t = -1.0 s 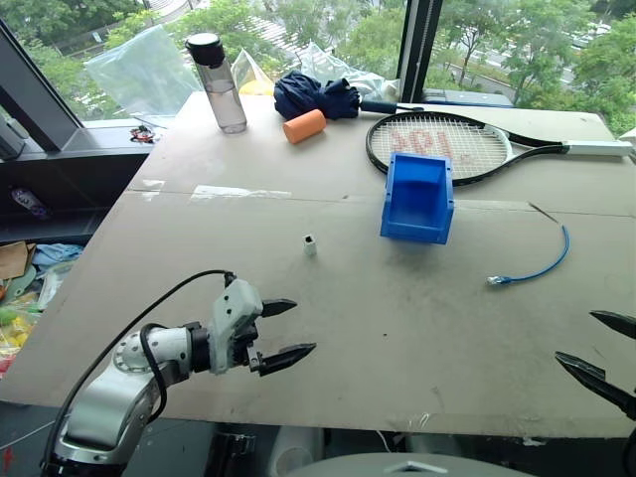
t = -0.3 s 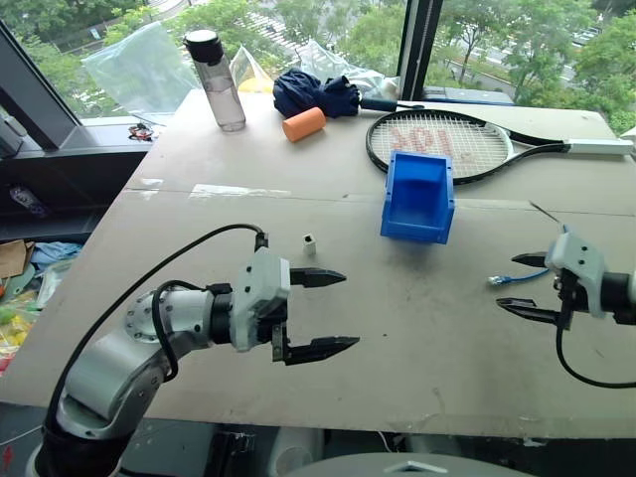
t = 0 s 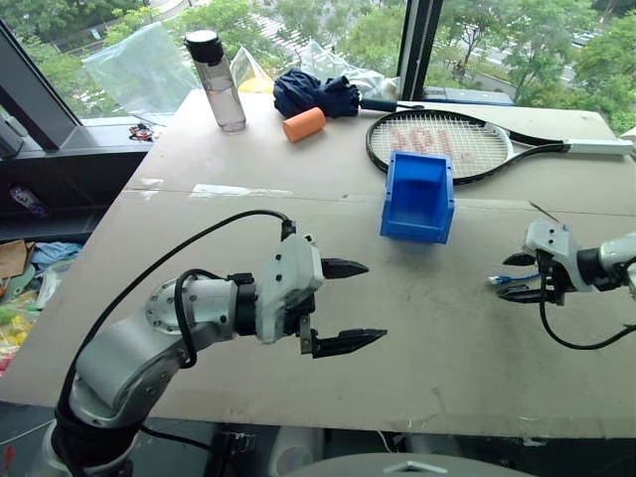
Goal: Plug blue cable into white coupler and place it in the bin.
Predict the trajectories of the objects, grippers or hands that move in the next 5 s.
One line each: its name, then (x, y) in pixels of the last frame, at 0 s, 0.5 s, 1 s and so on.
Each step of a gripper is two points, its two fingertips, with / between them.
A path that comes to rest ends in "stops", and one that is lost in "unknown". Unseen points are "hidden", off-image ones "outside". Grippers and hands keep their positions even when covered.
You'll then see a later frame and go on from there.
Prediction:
blue network cable: (542, 271) (521, 280) (444, 284) (444, 284) (444, 284) (450, 243) (452, 239) (469, 236) (472, 235) (469, 229) (429, 218)
white coupler: (310, 245) (305, 245) (310, 245) hidden hidden hidden hidden (301, 246) (307, 245) (320, 252) (347, 272)
left gripper: (369, 268)/(388, 331) (353, 275)/(370, 333) (314, 289)/(329, 340) (357, 272)/(365, 316) (384, 280)/(387, 286) (395, 264)/(396, 268) (377, 252)/(380, 258) (295, 201)/(310, 215) (304, 225)/(318, 244) (326, 249)/(331, 260) (353, 269)/(356, 282)
right gripper: (502, 262)/(496, 293) (472, 284)/(472, 293) (393, 280)/(390, 291) (457, 286)/(436, 331) (478, 302)/(441, 341) (438, 267)/(406, 278) (410, 244)/(401, 249) (417, 249)/(411, 252) (420, 247)/(415, 251) (413, 251)/(407, 257) (388, 257)/(382, 264)

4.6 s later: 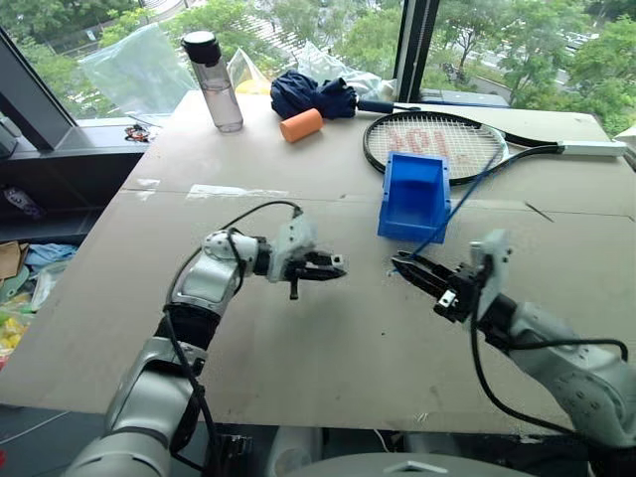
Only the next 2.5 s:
blue network cable: (449, 218) (424, 218) (399, 218) (379, 218) (364, 222) (436, 185)
white coupler: (337, 263) (349, 274) (361, 286) (369, 292) (370, 293) (395, 251)
left gripper: (343, 260)/(347, 273) (355, 271)/(359, 285) (367, 283)/(371, 296) (375, 289)/(378, 303) (375, 290)/(379, 304) (349, 247)/(360, 283)
right gripper: (397, 251)/(391, 258) (386, 258)/(380, 266) (375, 265)/(370, 273) (367, 270)/(364, 279) (366, 277)/(364, 287) (401, 229)/(396, 235)

